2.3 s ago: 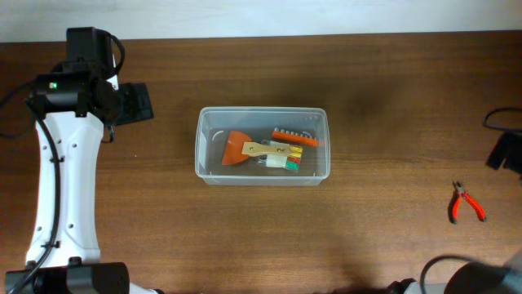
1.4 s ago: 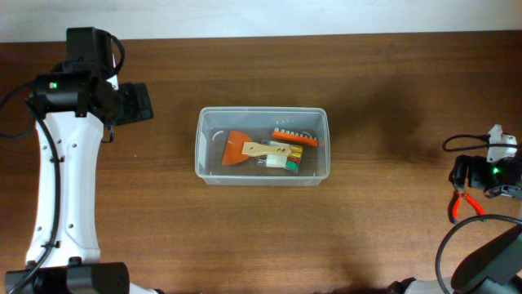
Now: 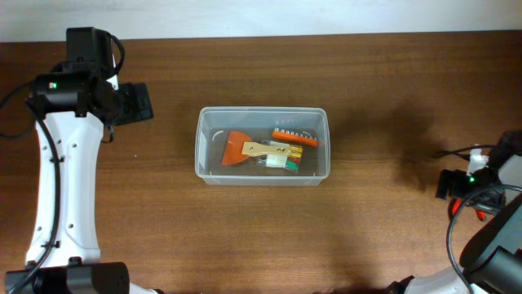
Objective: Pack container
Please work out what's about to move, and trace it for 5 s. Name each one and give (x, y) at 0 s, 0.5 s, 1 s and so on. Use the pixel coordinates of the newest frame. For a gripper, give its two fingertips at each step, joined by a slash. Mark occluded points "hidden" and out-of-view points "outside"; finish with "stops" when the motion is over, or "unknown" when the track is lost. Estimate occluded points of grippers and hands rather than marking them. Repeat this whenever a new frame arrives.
red-handled pliers: (467, 204) (467, 204) (467, 204) (467, 204) (467, 204) (467, 204) (467, 204) (467, 204) (466, 202) (468, 198) (461, 153)
robot's right gripper: (437, 196)/(476, 208) (431, 190)/(470, 199) (425, 193)/(463, 203) (430, 193)/(468, 207) (434, 196)/(471, 210) (432, 197)/(469, 210) (431, 197)/(468, 210) (435, 197)/(460, 206) (442, 199)/(453, 203) (448, 202)/(450, 203) (464, 172)/(465, 172)

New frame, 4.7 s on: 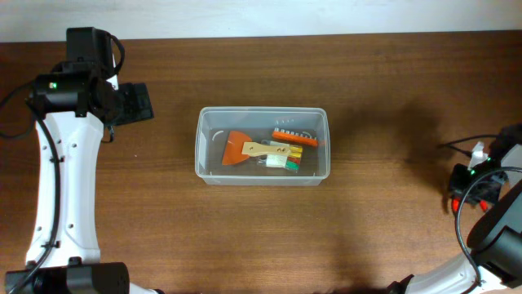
red-handled pliers: (468, 197) (456, 123) (362, 108) (291, 121) (269, 132) (254, 143) (244, 151) (234, 152) stops
robot's right gripper: (454, 198)/(455, 198) (455, 125)/(456, 125) (342, 91)/(343, 91) (276, 117)/(276, 117) (268, 134)/(268, 134) (257, 147)/(258, 147) (254, 154)/(255, 150) (245, 154)/(260, 122) (312, 60)/(356, 37) (403, 93)/(466, 82) (438, 183)/(502, 192)

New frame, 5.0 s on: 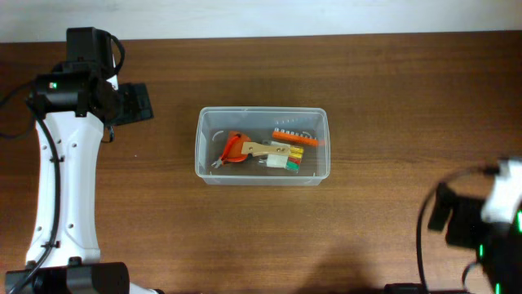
robot's left gripper: (93, 118)/(141, 108) (93, 118)/(141, 108) (93, 118)/(141, 108) (93, 118)/(141, 108) (93, 118)/(141, 108) (93, 118)/(141, 108) (94, 119)/(141, 108) (94, 119)/(141, 109) (94, 119)/(141, 109) (92, 118)/(140, 108) (93, 173)/(149, 165)
robot's right gripper: (438, 183)/(502, 192) (409, 220)/(465, 220) (413, 209)/(472, 207) (413, 180)/(473, 178) (400, 167)/(456, 165) (388, 167)/(439, 166) (372, 176)/(416, 175) (370, 180)/(413, 178) stops

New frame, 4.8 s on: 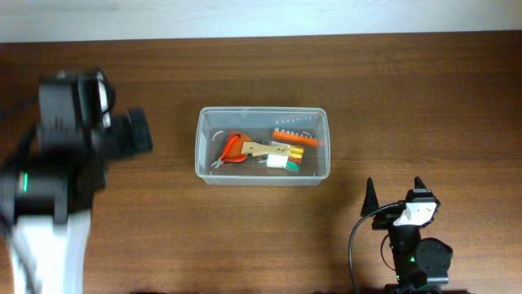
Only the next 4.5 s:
robot's left gripper: (84, 135)/(139, 124) (91, 166)/(146, 156) (91, 178)/(142, 167) (86, 183)/(133, 167) (98, 181)/(149, 172) (121, 183)/(169, 182) (131, 185)/(177, 188) stops

